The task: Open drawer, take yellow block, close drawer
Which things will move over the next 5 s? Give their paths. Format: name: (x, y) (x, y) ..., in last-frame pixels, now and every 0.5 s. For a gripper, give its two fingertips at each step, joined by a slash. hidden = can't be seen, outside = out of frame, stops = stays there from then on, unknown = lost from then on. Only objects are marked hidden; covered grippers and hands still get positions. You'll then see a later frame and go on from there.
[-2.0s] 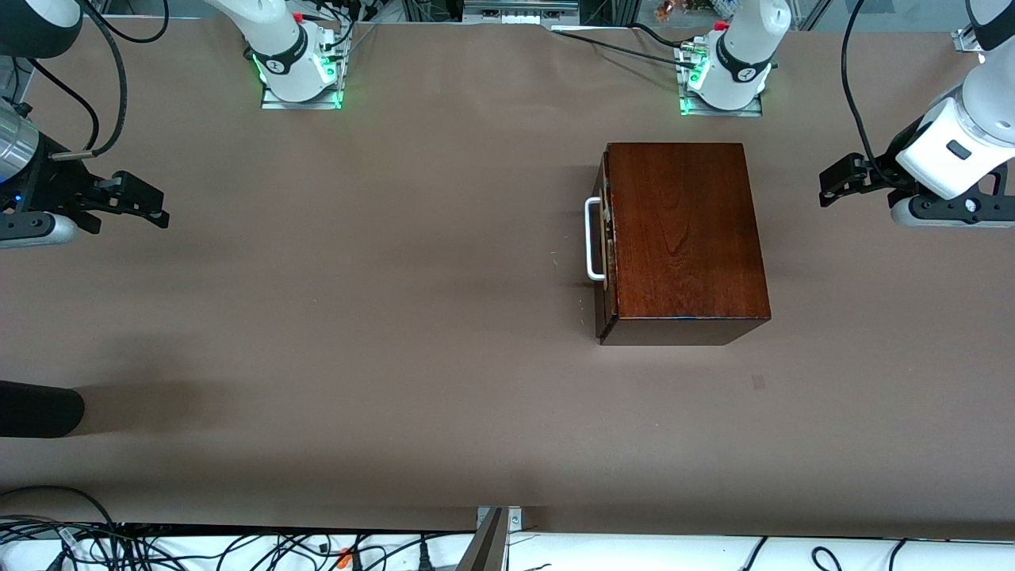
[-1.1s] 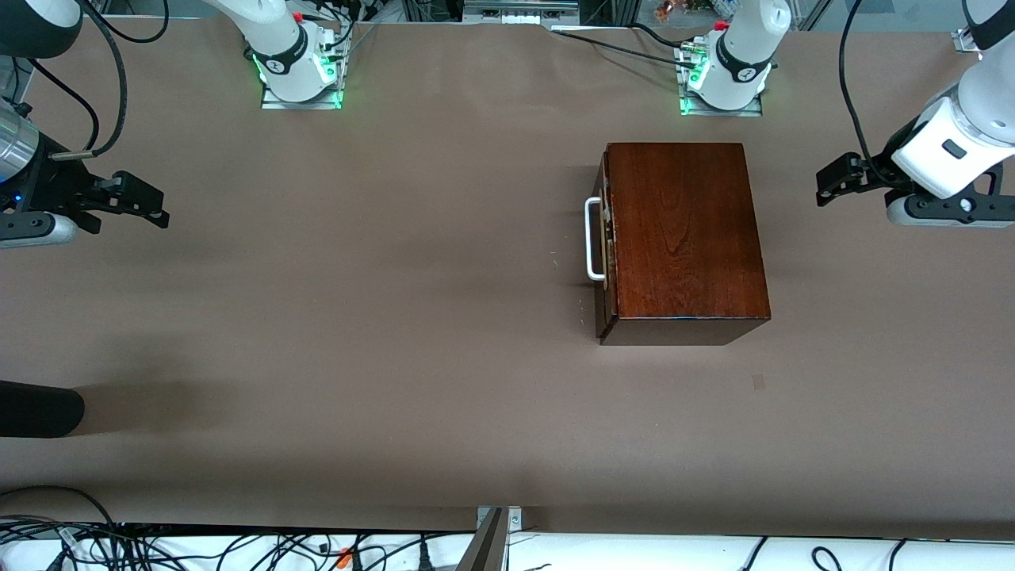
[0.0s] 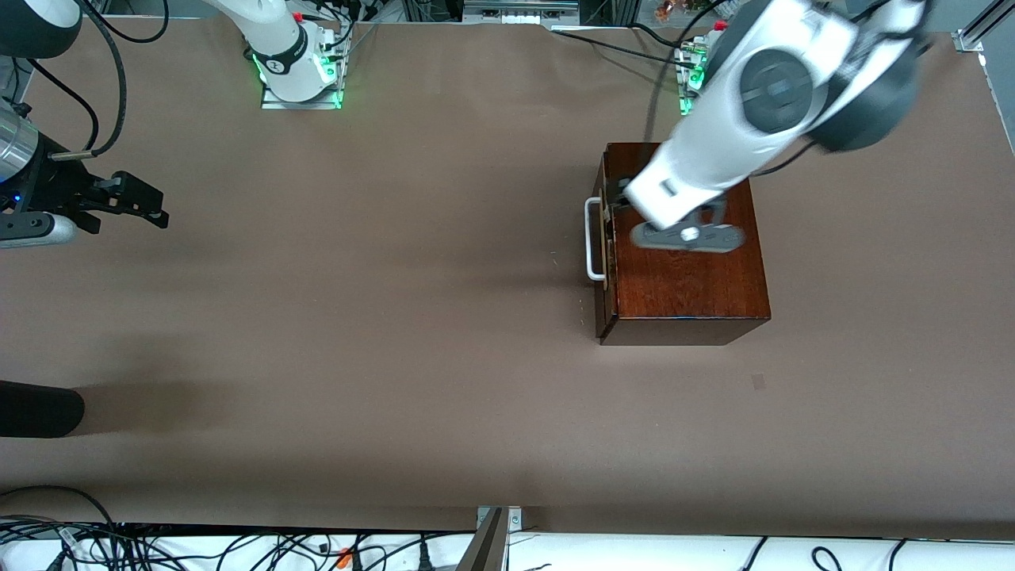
yellow block: hidden hidden hidden hidden hidden hidden hidden hidden (603, 220) (594, 220) (581, 219)
robot's left gripper: (623, 206)/(680, 209) (546, 219)/(598, 219) (545, 235)/(591, 236) (550, 238)/(594, 236) (554, 238)/(598, 236) (550, 241)/(594, 239) (542, 244)/(585, 239) (528, 244)/(572, 239) (521, 244)/(565, 239) (508, 245)/(552, 238) (497, 245)/(540, 238)

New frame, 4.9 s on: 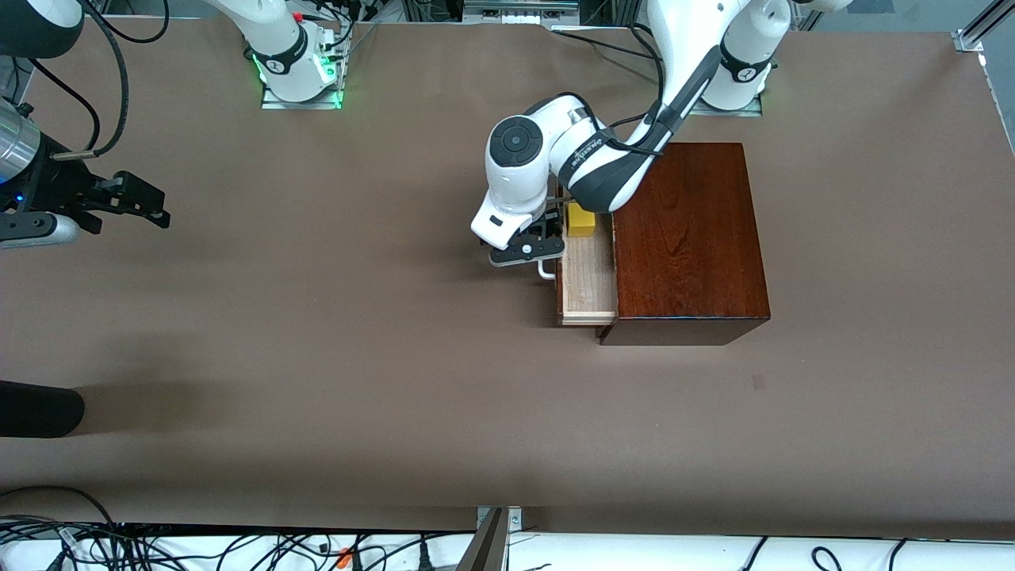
robot's left gripper: (498, 245)/(542, 238) (487, 243)/(531, 236) (498, 230)/(545, 224) (575, 232)/(631, 233) (692, 228)/(755, 233) (808, 219)/(875, 222) (848, 189)/(914, 187) stops
robot's right gripper: (102, 227)/(164, 222) (102, 227)/(164, 222) (103, 227)/(165, 222) (105, 227)/(167, 222) (105, 227)/(168, 222) (125, 237)/(187, 229) (238, 229)/(294, 205) (380, 220)/(408, 169) (515, 230)/(523, 182) (556, 233)/(554, 191) (570, 238)/(567, 198)

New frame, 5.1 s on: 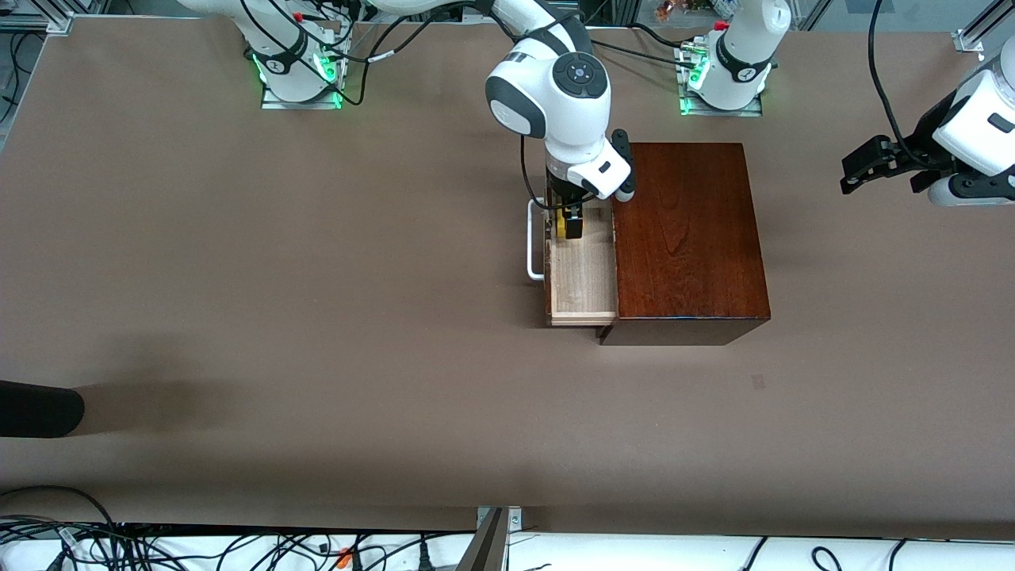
yellow block: (569, 219) (569, 219) (569, 219) (571, 217) (553, 206) (414, 260) (314, 290) (246, 285) (248, 287) (271, 292) (277, 295)
robot's left gripper: (846, 187)/(911, 185) (846, 187)/(911, 185) (845, 187)/(910, 185) (845, 187)/(910, 185) (845, 187)/(910, 185) (845, 187)/(910, 185) (840, 183)/(905, 181) (798, 160)/(862, 164) (665, 154)/(717, 177) (538, 173)/(567, 216) (506, 195)/(514, 240)
robot's right gripper: (571, 237)/(567, 197) (569, 238)/(567, 198) (567, 235)/(565, 213) (565, 231)/(567, 208) (545, 216)/(552, 192) (401, 271)/(419, 243) (276, 306)/(301, 280) (210, 292)/(237, 274) (237, 288)/(262, 279) (265, 287)/(289, 283) (264, 295)/(287, 293)

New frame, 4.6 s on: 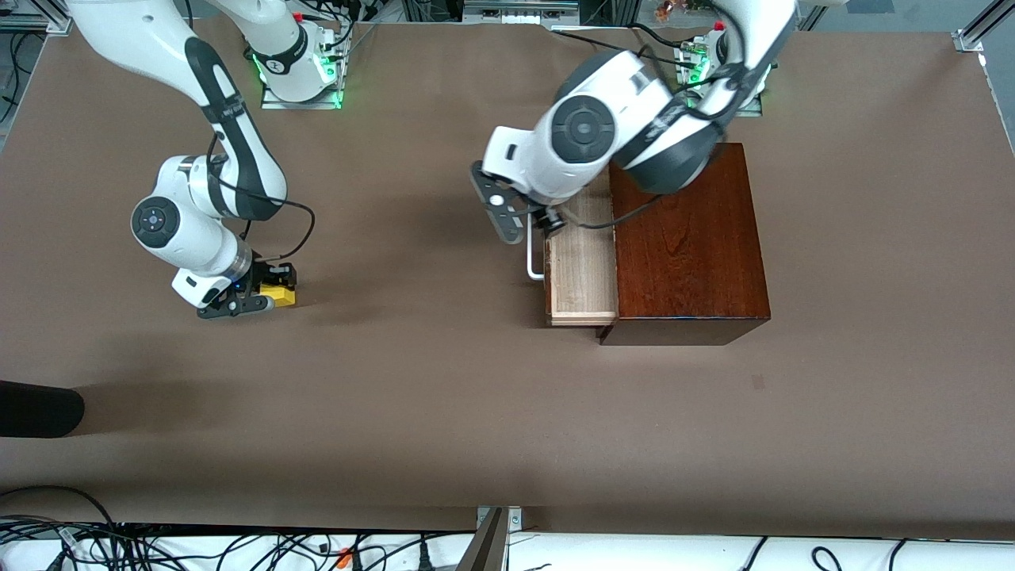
wooden drawer with white handle: (579, 241) (579, 241) (581, 241) (589, 241) (597, 241) stops
robot's left gripper: (517, 178)/(540, 223) (506, 200)/(510, 244) (523, 225)/(521, 267) (531, 227)/(528, 270) (557, 228)/(554, 271) (576, 237)/(573, 281) (579, 239)/(576, 283) (583, 241)/(580, 285) (594, 236)/(599, 283) (694, 225)/(733, 269) (815, 204)/(881, 218)
robot's right gripper: (265, 290)/(289, 287) (263, 295)/(287, 293) (238, 306)/(280, 303) (190, 270)/(239, 264) (154, 235)/(208, 228) (114, 218)/(174, 212) (92, 214)/(157, 209) stops

